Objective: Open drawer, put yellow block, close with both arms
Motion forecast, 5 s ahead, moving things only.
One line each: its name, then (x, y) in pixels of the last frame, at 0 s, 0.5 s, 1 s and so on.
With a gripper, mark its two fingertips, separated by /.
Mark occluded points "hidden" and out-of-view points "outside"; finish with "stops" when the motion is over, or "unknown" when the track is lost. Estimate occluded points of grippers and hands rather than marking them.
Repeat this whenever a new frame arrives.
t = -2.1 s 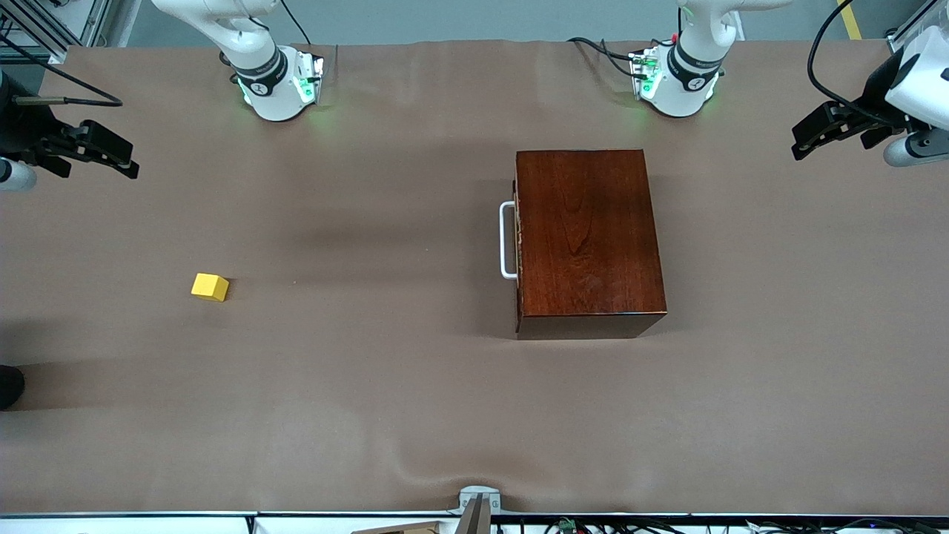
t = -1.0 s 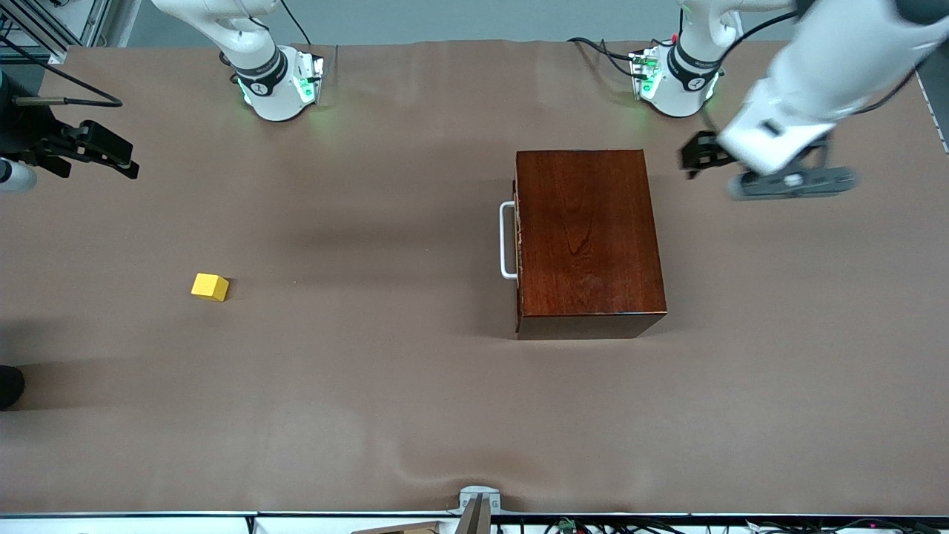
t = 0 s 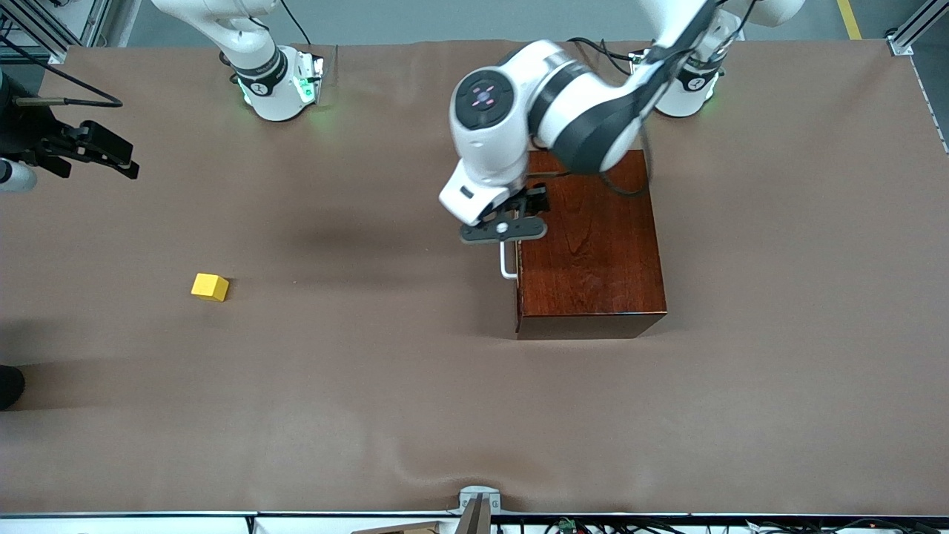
wooden drawer with white handle: (578, 243) (578, 243) (578, 243) (578, 243) (570, 243) (556, 243) (546, 243) (539, 243) (528, 244) (516, 245) (513, 245)
robot's left gripper: (483, 220)/(531, 216) (454, 233)/(497, 227) (463, 237)/(504, 230) (465, 239)/(505, 232) (456, 240)/(495, 233) (442, 242)/(482, 233) (428, 244)/(468, 235) (425, 246)/(466, 236) (410, 246)/(450, 237) (397, 245)/(438, 237) (398, 242)/(439, 233)

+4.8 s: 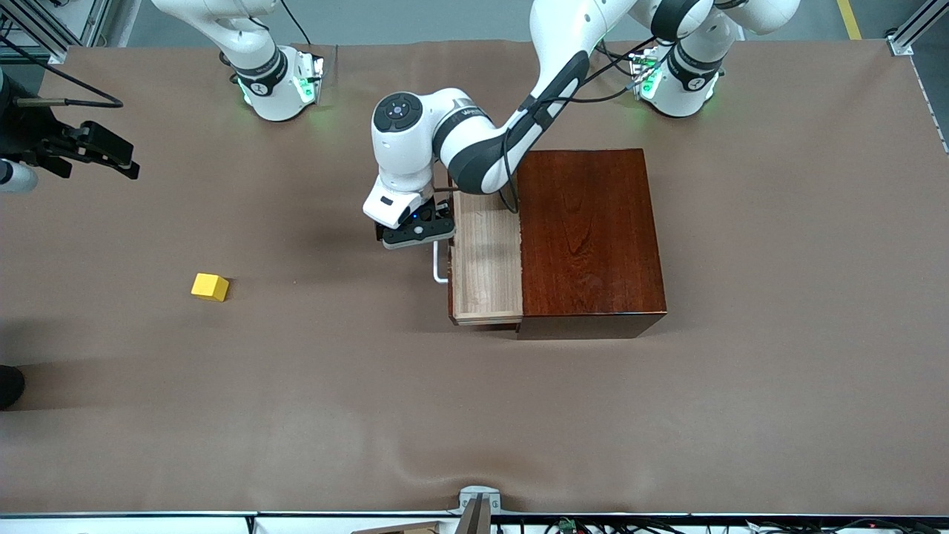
robot's left gripper: (395, 245)/(437, 236) (408, 225)/(455, 212) (530, 215)/(586, 197) (654, 221)/(718, 207) (771, 210)/(840, 200) (807, 185)/(878, 182) (804, 164)/(871, 162) (796, 162)/(862, 160) stops
robot's right gripper: (73, 172)/(135, 173) (73, 172)/(135, 173) (81, 193)/(142, 194) (93, 230)/(148, 233) (118, 254)/(169, 258) (134, 279)/(180, 285) (153, 279)/(195, 285) (166, 279)/(206, 286) (178, 281)/(217, 287) (172, 285)/(210, 292) (181, 285)/(217, 291)

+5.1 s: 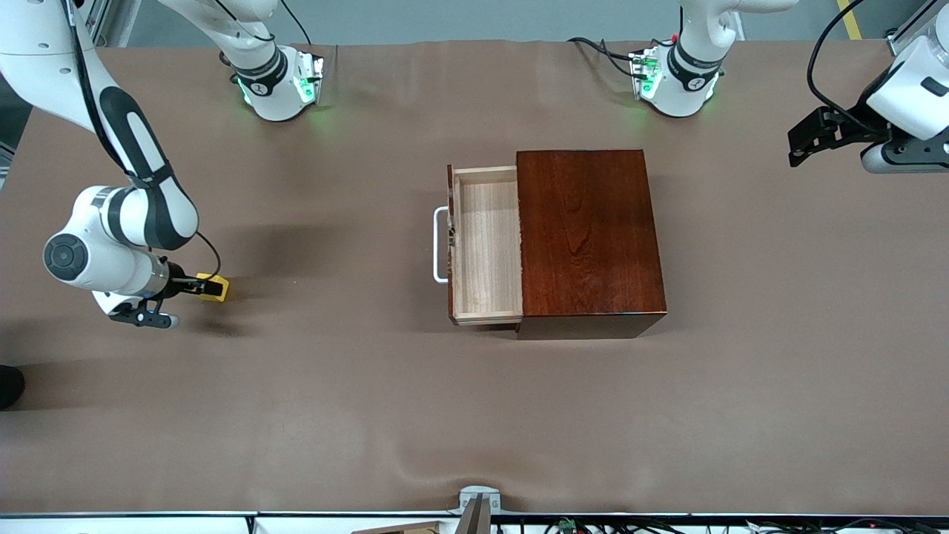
yellow block: (211, 288) (208, 286) (211, 281) (217, 275) (263, 263) (292, 246) (328, 229) (367, 214) (404, 220) (451, 226) (465, 228)
robot's right gripper: (182, 285)/(217, 291) (191, 287)/(213, 289) (196, 281)/(217, 283) (198, 276)/(220, 279) (247, 261)/(270, 269) (274, 240)/(295, 254) (309, 217)/(327, 236) (354, 204)/(368, 227) (395, 208)/(403, 233) (444, 213)/(449, 238) (469, 218)/(474, 242)

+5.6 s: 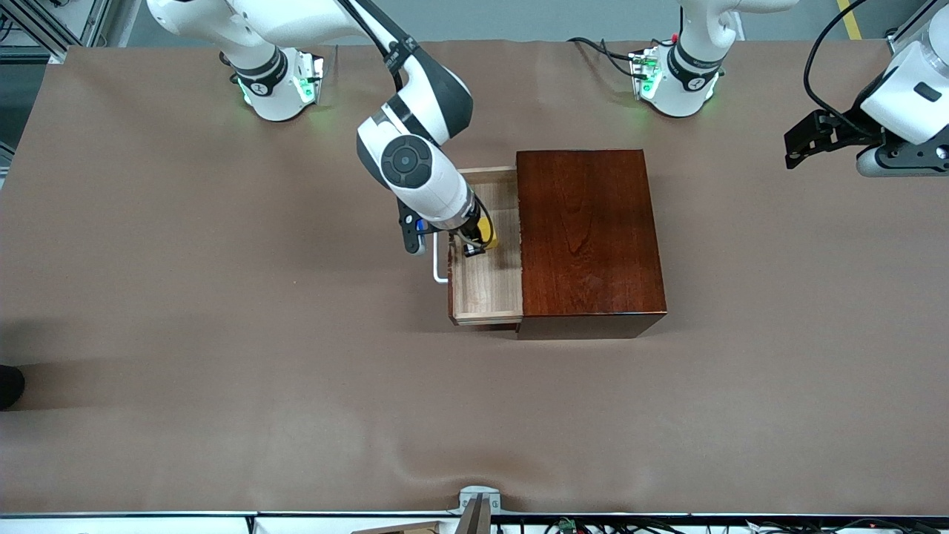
wooden drawer with white handle: (513, 245) (513, 245) (513, 245) (513, 245) (513, 245) (513, 245) (513, 245) (513, 245) (513, 245) (514, 245) (535, 244)
robot's left gripper: (791, 164)/(857, 163) (790, 164)/(857, 163) (789, 163)/(856, 163) (789, 163)/(855, 163) (776, 164)/(843, 166) (635, 175)/(697, 175) (501, 214)/(553, 204) (409, 239)/(450, 220) (387, 259)/(417, 234) (394, 266)/(418, 237) (409, 266)/(431, 235)
robot's right gripper: (476, 221)/(482, 244) (475, 220)/(482, 244) (466, 217)/(477, 256) (453, 228)/(462, 270) (421, 246)/(426, 293) (350, 247)/(362, 296) (280, 248)/(304, 293) (229, 240)/(261, 279) (175, 231)/(214, 262) (138, 223)/(182, 245) (112, 206)/(164, 218)

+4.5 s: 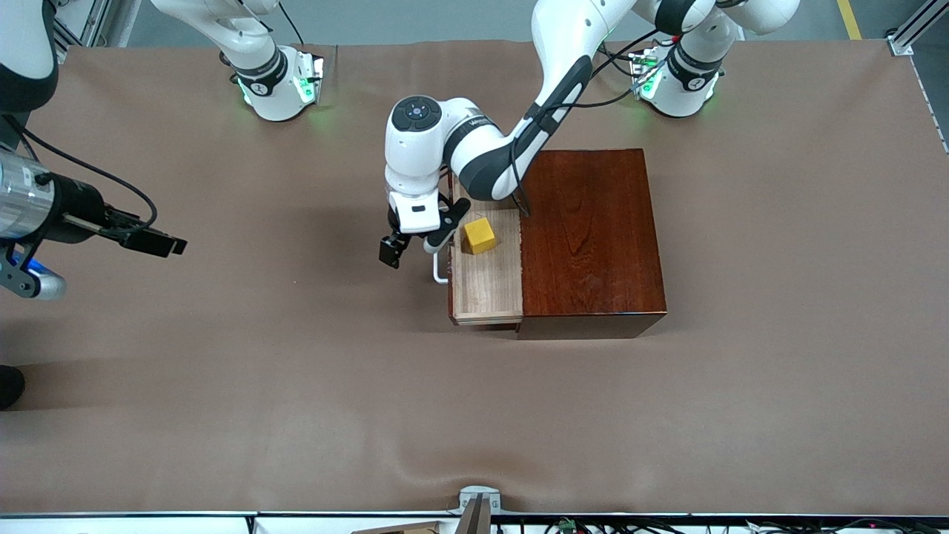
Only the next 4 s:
wooden drawer with white handle: (513, 245) (535, 244) (557, 244) (578, 243) stops
robot's left gripper: (394, 265)/(418, 237) (409, 266)/(431, 235) (439, 270)/(457, 235) (482, 276)/(495, 238) (480, 276)/(495, 237) (542, 254)/(569, 210) (631, 235)/(672, 194) (733, 212)/(786, 182) (789, 195)/(849, 176)
robot's right gripper: (138, 223)/(182, 246) (113, 206)/(165, 219) (73, 190)/(136, 190) (73, 175)/(137, 171) (78, 176)/(141, 172) (83, 169)/(145, 165) (80, 176)/(143, 173) (76, 178)/(139, 175) (72, 178)/(135, 176)

